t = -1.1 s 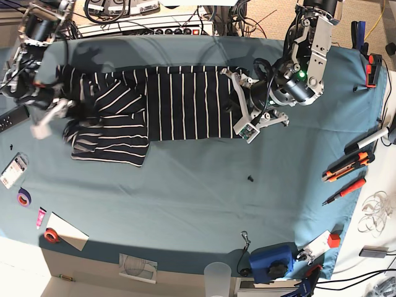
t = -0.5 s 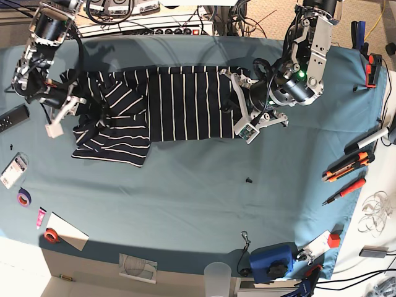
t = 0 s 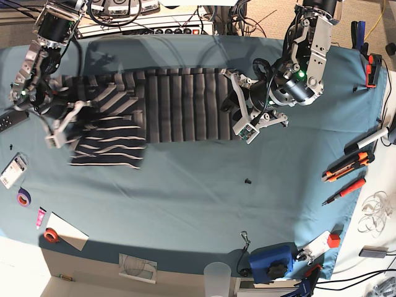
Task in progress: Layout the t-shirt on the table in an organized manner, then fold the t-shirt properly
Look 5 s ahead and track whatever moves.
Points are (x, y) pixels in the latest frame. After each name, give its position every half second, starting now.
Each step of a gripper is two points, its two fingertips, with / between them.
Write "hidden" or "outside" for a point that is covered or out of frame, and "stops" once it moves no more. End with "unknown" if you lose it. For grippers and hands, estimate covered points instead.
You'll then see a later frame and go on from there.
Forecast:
black white-striped t-shirt: (148, 113) (124, 114) (137, 115) (156, 115) (163, 115) (162, 114) (162, 112) (162, 112) (166, 107) stops
robot's left gripper: (233, 120)/(223, 112) (239, 118)/(228, 111) (295, 129)/(284, 125) (351, 129)/(341, 128) (353, 129)/(342, 128) (349, 130)/(338, 129) (333, 130)/(322, 128) (328, 131)/(317, 128) (327, 131)/(317, 128) (325, 131)/(314, 129) (233, 109)/(223, 101)
robot's right gripper: (88, 113)/(85, 114) (65, 117)/(62, 117) (95, 122)/(92, 122) (140, 111)/(137, 113) (176, 109)/(173, 112) (199, 96)/(190, 106) (182, 137)/(172, 145) (174, 110)/(166, 115) (237, 93)/(231, 102) (200, 122)/(192, 129) (158, 113)/(153, 115)

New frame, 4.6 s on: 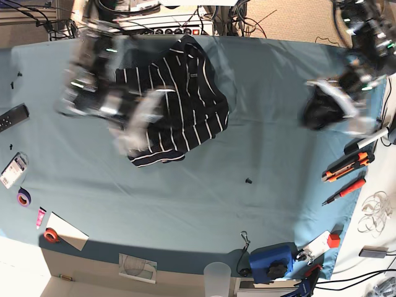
robot's left gripper: (316, 131)/(305, 128) (216, 103)/(206, 94) (204, 126)/(193, 118) (199, 135)/(189, 129) (206, 154)/(205, 153) (283, 144)/(282, 144) (320, 94)/(319, 94) (328, 36)/(328, 35) outside outside outside
robot's right gripper: (179, 117)/(171, 123) (159, 115)/(154, 117) (151, 143)/(146, 146) (144, 126)/(139, 127) (134, 135)/(134, 135) (130, 122)/(130, 122) (133, 59)/(133, 59) (132, 2)/(131, 2) outside outside outside

